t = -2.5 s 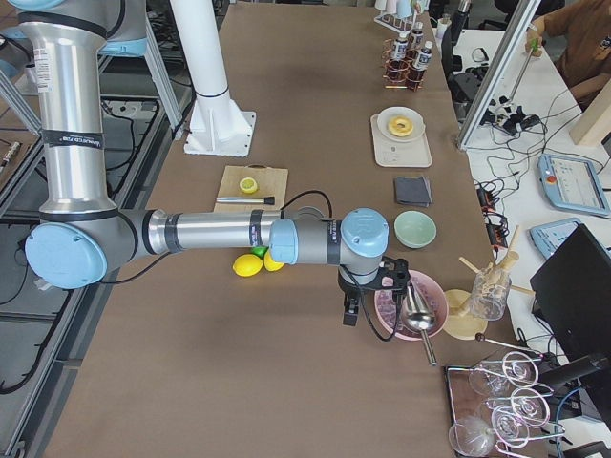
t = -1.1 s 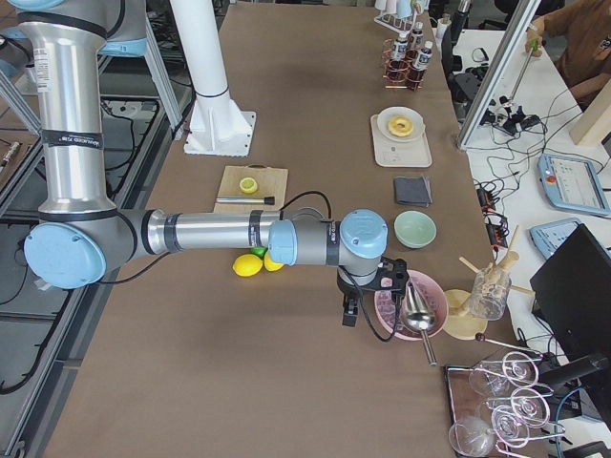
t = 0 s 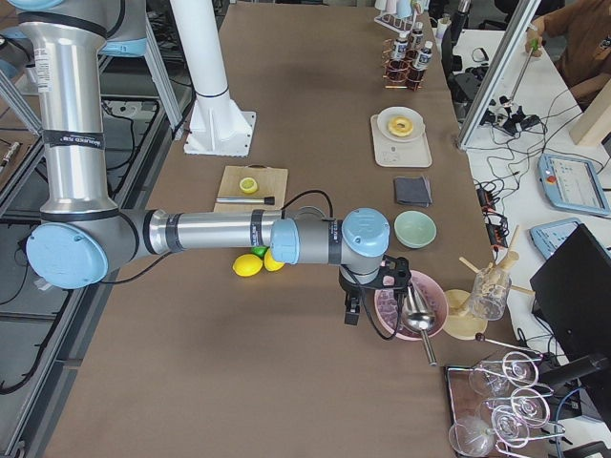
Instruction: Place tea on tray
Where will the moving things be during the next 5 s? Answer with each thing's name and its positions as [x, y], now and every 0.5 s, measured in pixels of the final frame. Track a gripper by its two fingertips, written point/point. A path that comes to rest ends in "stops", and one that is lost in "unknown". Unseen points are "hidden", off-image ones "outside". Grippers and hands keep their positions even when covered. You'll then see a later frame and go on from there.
robot's left gripper: outside outside outside outside outside outside outside [375, 1]/[372, 9] [376, 14]/[375, 24] [385, 25]/[384, 36] [396, 28]/[395, 39]

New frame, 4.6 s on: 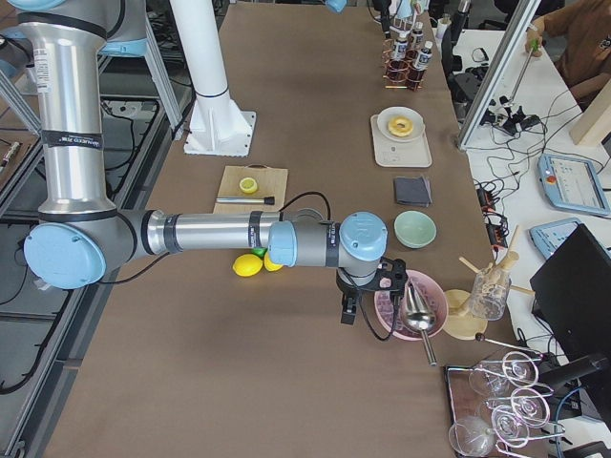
tea bottle with white cap: [397, 58] [397, 58] [397, 58] [397, 58] [397, 58] [397, 58] [397, 58] [398, 56] [399, 50] [401, 41] [399, 30]
robot's left gripper: [388, 27]/[388, 38] [398, 26]/[397, 37] [401, 27]/[400, 36] [405, 30]/[404, 39] [405, 31]/[404, 40] [404, 32]/[403, 40] [401, 33]/[401, 41] [401, 36]/[401, 40] [405, 28]/[405, 31] [406, 18]/[406, 21] [409, 1]/[409, 4]

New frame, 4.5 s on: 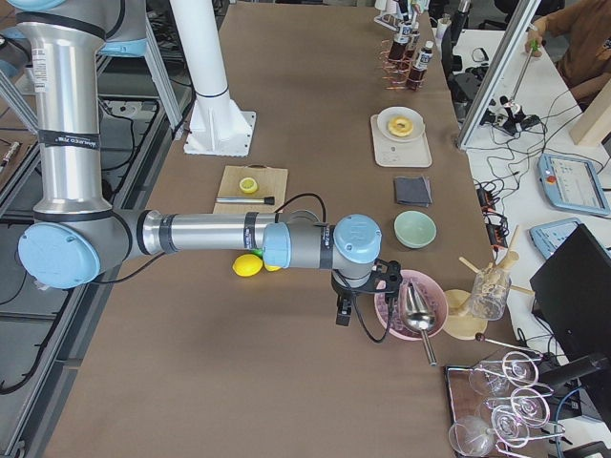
tea bottle with white cap: [401, 41] [399, 30] [394, 24] [374, 52] [358, 77] [342, 102] [337, 107] [333, 112] [328, 116] stops
robot's left gripper: [406, 17]/[406, 21] [409, 1]/[409, 4] outside [377, 27]/[377, 30] [357, 58]/[357, 62] [342, 78]/[342, 83] [337, 85]/[336, 91] [333, 92]/[332, 97] [330, 95]/[330, 100] [330, 91]/[329, 102] [338, 78]/[337, 91]

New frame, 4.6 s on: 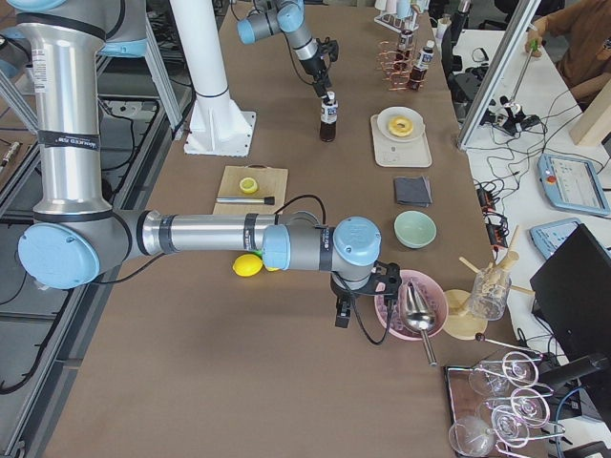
robot's left gripper: [330, 89]/[329, 101] [346, 70]/[344, 83] [371, 35]/[371, 49] outside/[386, 9] outside outside outside outside/[359, 0] stops
robot's right gripper: [346, 284]/[341, 318] [352, 271]/[348, 305] [369, 230]/[368, 263] [373, 173]/[371, 201] [368, 130]/[366, 155] [355, 101]/[354, 124] [343, 96]/[341, 117] [329, 83]/[327, 101] [321, 83]/[320, 98] [330, 85]/[330, 101] [333, 89]/[332, 103]

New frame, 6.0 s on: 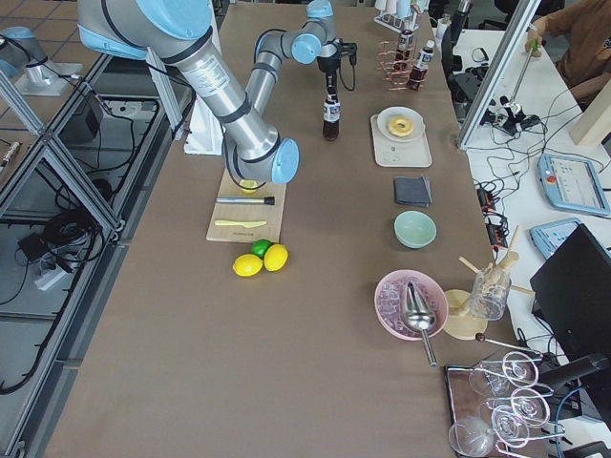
tea bottle with white cap: [331, 117] [356, 121] [382, 124] [405, 127] [406, 133] [406, 136] [404, 137] [403, 138] hidden hidden hidden
robot's right gripper: [335, 94]/[334, 100] [350, 80]/[350, 86] [388, 83]/[388, 89] [414, 101]/[414, 106] [416, 110]/[416, 115] [411, 113]/[411, 119] [408, 111]/[409, 120] [409, 91]/[411, 108] [408, 85]/[408, 102] [396, 150]/[399, 168] [371, 241]/[382, 264]

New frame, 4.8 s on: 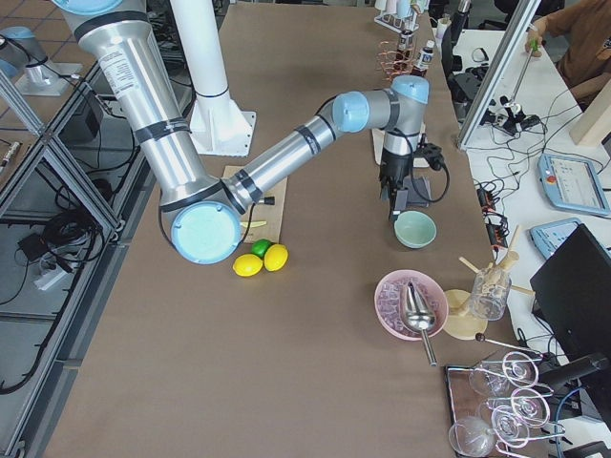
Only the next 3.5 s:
robot's right gripper: [383, 202]/[392, 221] [353, 276]/[360, 305] [344, 289]/[346, 324] [348, 288]/[347, 323] [351, 288]/[351, 322] [354, 286]/[354, 321] [356, 284]/[356, 319] [357, 283]/[357, 318]

